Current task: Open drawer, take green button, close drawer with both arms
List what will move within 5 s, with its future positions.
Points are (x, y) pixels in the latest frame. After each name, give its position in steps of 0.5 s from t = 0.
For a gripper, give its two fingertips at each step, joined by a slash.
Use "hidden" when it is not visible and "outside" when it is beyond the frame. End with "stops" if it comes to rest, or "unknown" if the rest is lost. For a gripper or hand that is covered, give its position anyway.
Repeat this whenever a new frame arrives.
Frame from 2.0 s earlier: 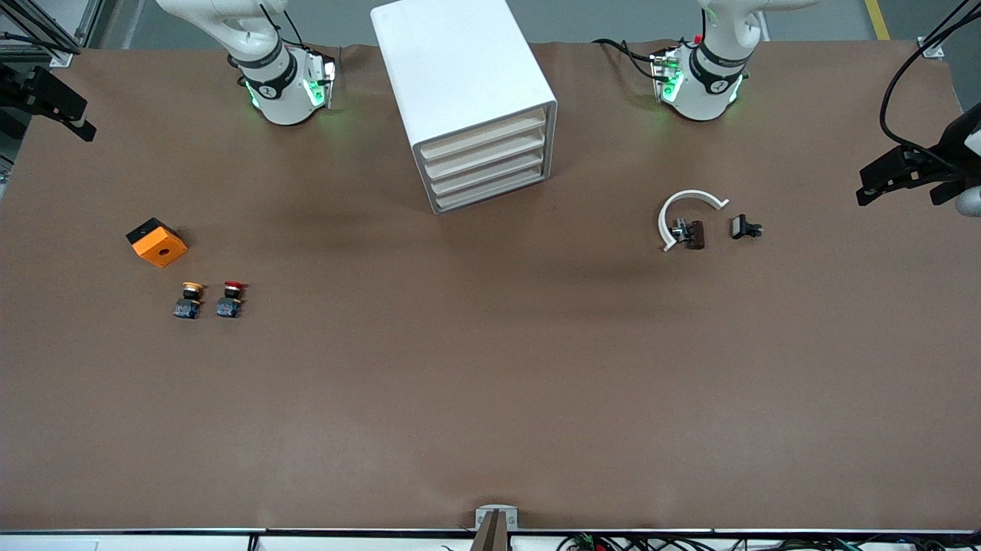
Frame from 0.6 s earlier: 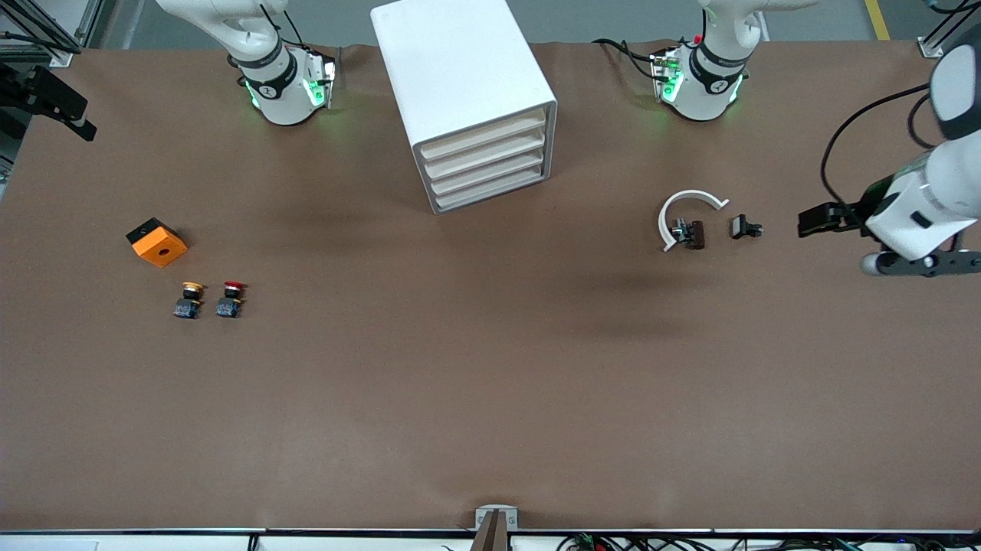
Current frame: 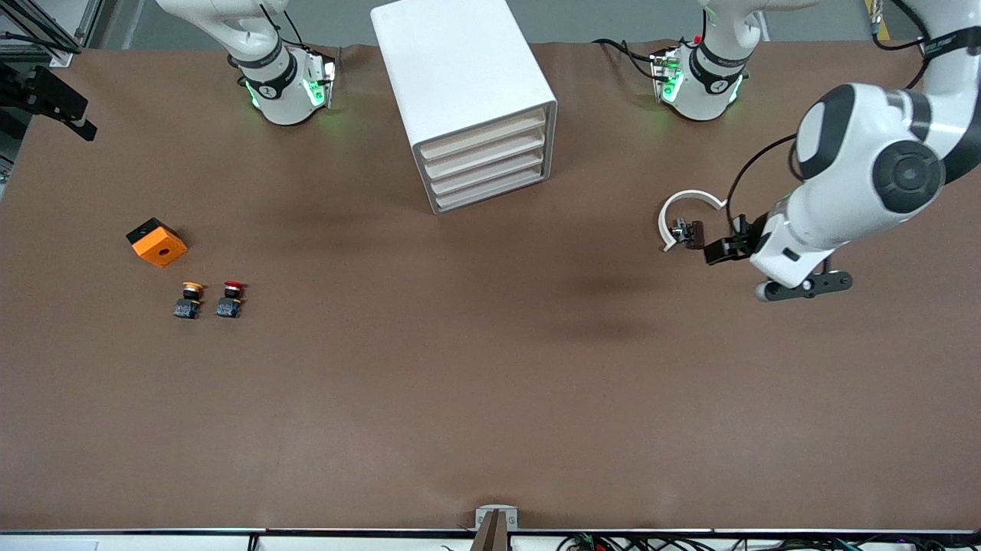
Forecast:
robot's left gripper: (712, 260)/(760, 252) (640, 277)/(683, 262) (596, 268)/(632, 244) (590, 256)/(619, 227) (589, 242)/(611, 208) (595, 232)/(608, 196) (577, 221)/(588, 188) (567, 216)/(574, 184) (552, 212)/(558, 180) (539, 203)/(545, 173) (530, 189)/(535, 166)
robot's right gripper: (26, 134)/(92, 136) (26, 134)/(92, 135) (26, 133)/(92, 135) (27, 133)/(93, 134) (27, 133)/(93, 134) (27, 133)/(93, 134) (27, 133)/(93, 134) (27, 133)/(93, 134) (25, 133)/(91, 135) (26, 137)/(92, 140) (50, 167)/(111, 169)

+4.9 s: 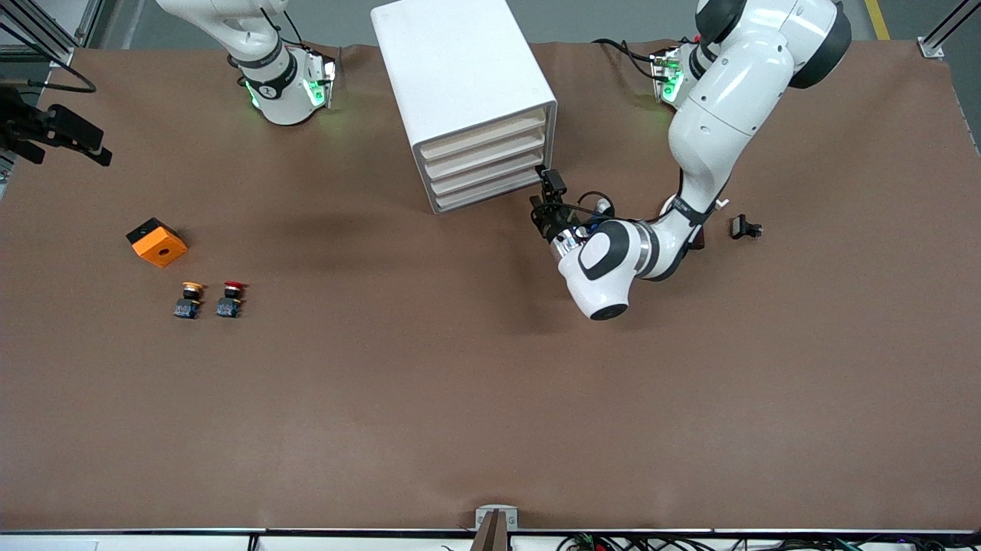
white drawer: (475, 142) (475, 142) (475, 142) (476, 145) (479, 151) (482, 158) (494, 185) (496, 193) stops
green push button: hidden hidden hidden hidden hidden (511, 167) (524, 195) (526, 201) stops
robot's left gripper: (533, 195)/(538, 167) (525, 179)/(528, 159) (526, 166)/(528, 152) (527, 162)/(527, 157) (528, 165)/(528, 161) (537, 187)/(537, 182) (551, 216)/(551, 211) (556, 225)/(556, 221) (558, 237)/(559, 216) (559, 245)/(561, 214) (560, 251)/(565, 216)
robot's right gripper: (44, 158)/(107, 160) (51, 177)/(112, 180) (61, 200)/(121, 203) (56, 203)/(116, 207) (57, 202)/(117, 210) (119, 190)/(168, 219) (180, 176)/(220, 215) (245, 167)/(275, 212) (334, 170)/(356, 217) (405, 175)/(422, 221) (459, 180)/(471, 224)

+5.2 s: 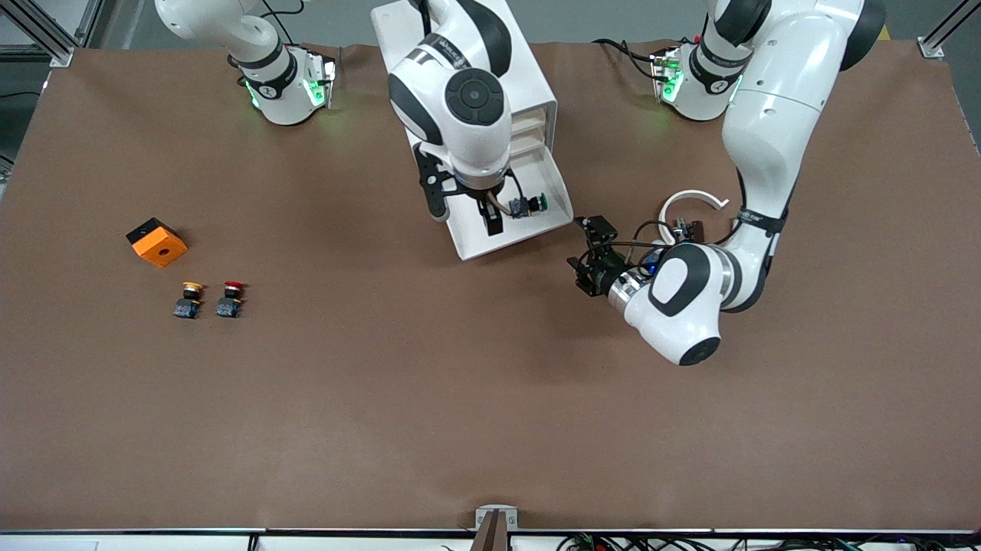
green push button: (527, 205) (527, 205) (527, 205) (527, 205) (526, 206) (517, 211) (508, 216) (442, 241) (339, 275) (284, 286) (265, 295)
robot's left gripper: (571, 257)/(577, 220) (598, 262)/(614, 224) (626, 269)/(656, 238) (649, 294)/(685, 274) (677, 319)/(718, 309) (705, 328)/(750, 322) (780, 307)/(832, 302) (826, 279)/(882, 275) (851, 249)/(913, 244) (854, 235)/(918, 231) (849, 235)/(914, 231)
robot's right gripper: (479, 184)/(492, 226) (500, 183)/(515, 221) (512, 184)/(527, 220) (510, 187)/(526, 223) (514, 193)/(528, 223) (522, 203)/(530, 219) (498, 212)/(511, 226) (423, 241)/(442, 251) (319, 282)/(340, 286) (277, 288)/(297, 291) (256, 301)/(274, 304)

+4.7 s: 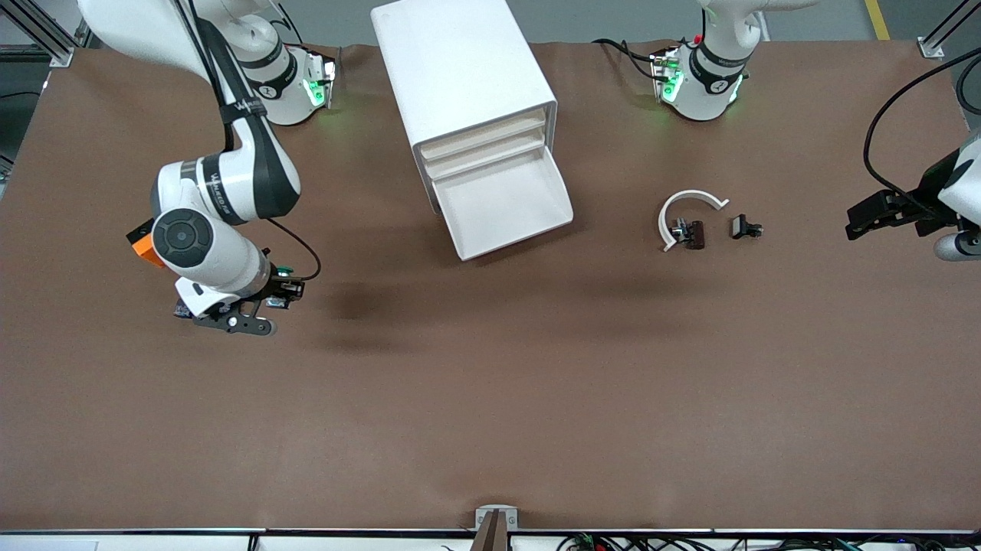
green push button: (279, 289) (256, 299) (261, 300) (264, 298) (271, 295) (274, 295) stops
robot's left gripper: (851, 235)/(915, 231) (849, 235)/(913, 231) (845, 233)/(911, 230) (842, 222)/(909, 221) (849, 205)/(915, 204) (846, 192)/(911, 191) (838, 188)/(903, 187) stops
robot's right gripper: (269, 294)/(289, 297) (245, 304)/(263, 307) (253, 306)/(270, 309) (255, 301)/(272, 305) (262, 297)/(278, 301) (266, 298)/(282, 302) (269, 301)/(285, 304) (258, 299)/(290, 305) (230, 293)/(271, 302) (170, 275)/(218, 284) (93, 245)/(150, 252)

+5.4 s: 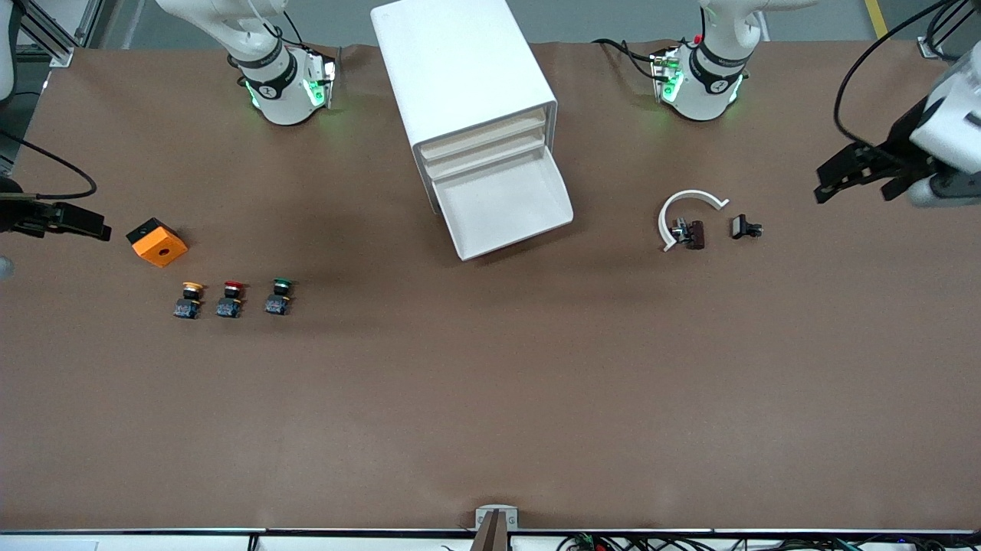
white drawer: (498, 197) (498, 197) (498, 197) (498, 197) (497, 196) (492, 184) (484, 165) (477, 148) stops
robot's left gripper: (819, 199)/(881, 196) (686, 266)/(737, 259) (589, 288)/(633, 278) (536, 275)/(576, 264) (510, 255)/(548, 243) (494, 240)/(532, 228) (479, 223)/(516, 209) (466, 203)/(501, 190) (460, 195)/(495, 181) (468, 215)/(502, 197) (513, 267)/(547, 248)
robot's right gripper: (45, 231)/(106, 234) (27, 221)/(87, 227) (23, 223)/(84, 227) (9, 210)/(73, 213) outside/(59, 175) outside/(64, 164) (7, 153)/(75, 151) (21, 141)/(87, 137) (11, 144)/(77, 140) outside/(66, 140) outside/(61, 140)

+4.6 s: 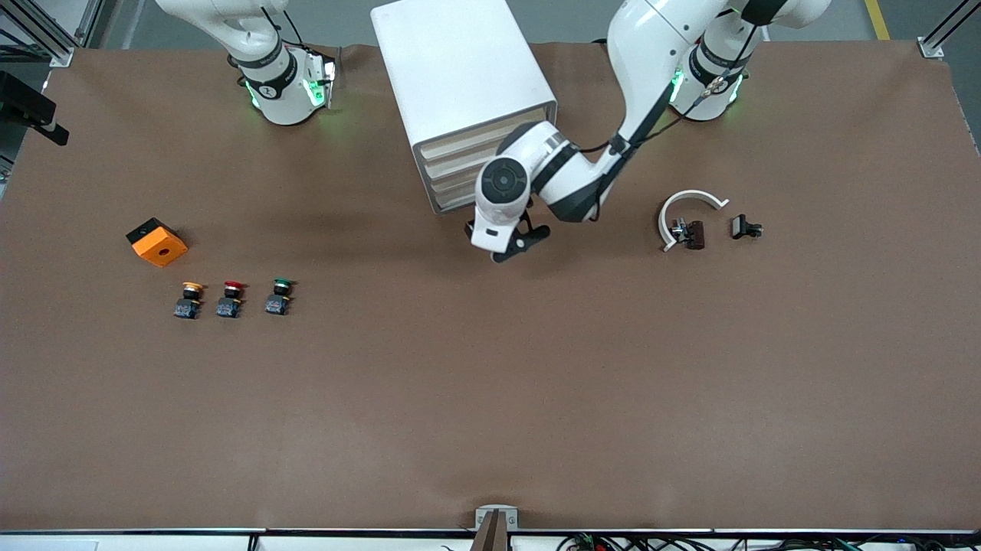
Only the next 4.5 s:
robot's left gripper: (478, 229)/(512, 210) (528, 280)/(564, 260) (613, 298)/(654, 286) (704, 270)/(753, 266) (765, 244)/(820, 241) (832, 228)/(890, 225) (832, 217)/(894, 216) (827, 218)/(889, 218) (822, 218)/(884, 218) (839, 218)/(903, 218)

